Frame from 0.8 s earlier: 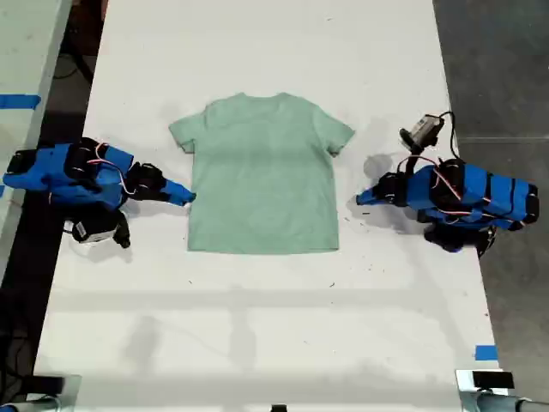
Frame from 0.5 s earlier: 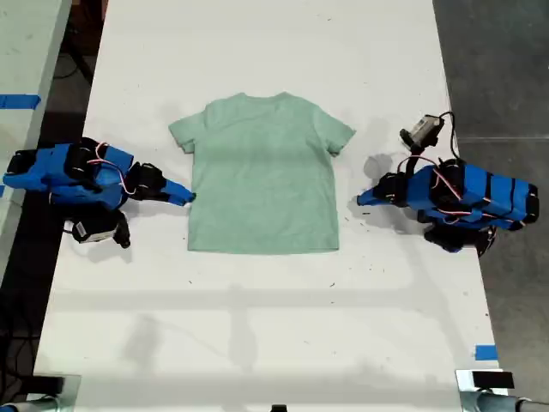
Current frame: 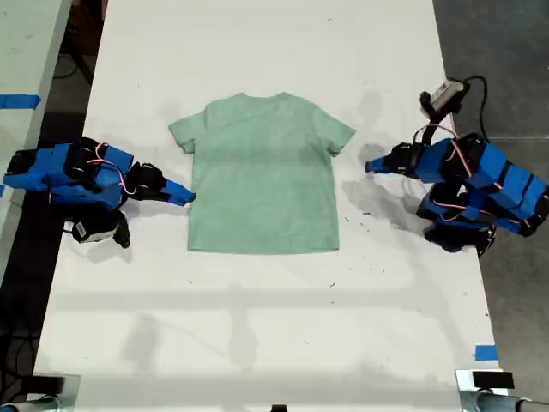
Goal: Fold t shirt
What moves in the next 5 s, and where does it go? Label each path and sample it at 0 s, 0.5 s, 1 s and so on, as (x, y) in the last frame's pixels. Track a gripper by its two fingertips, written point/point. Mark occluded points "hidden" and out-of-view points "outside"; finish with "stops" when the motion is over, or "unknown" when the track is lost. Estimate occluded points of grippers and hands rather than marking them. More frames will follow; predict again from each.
robot's right gripper: (371, 172)/(375, 173) (366, 117)/(385, 122) (358, 128)/(374, 131) (357, 123)/(359, 123) (304, 123)/(306, 123) (281, 155)/(299, 151) (335, 127)/(336, 127) (365, 206)/(366, 206) (365, 214)/(366, 214) stops

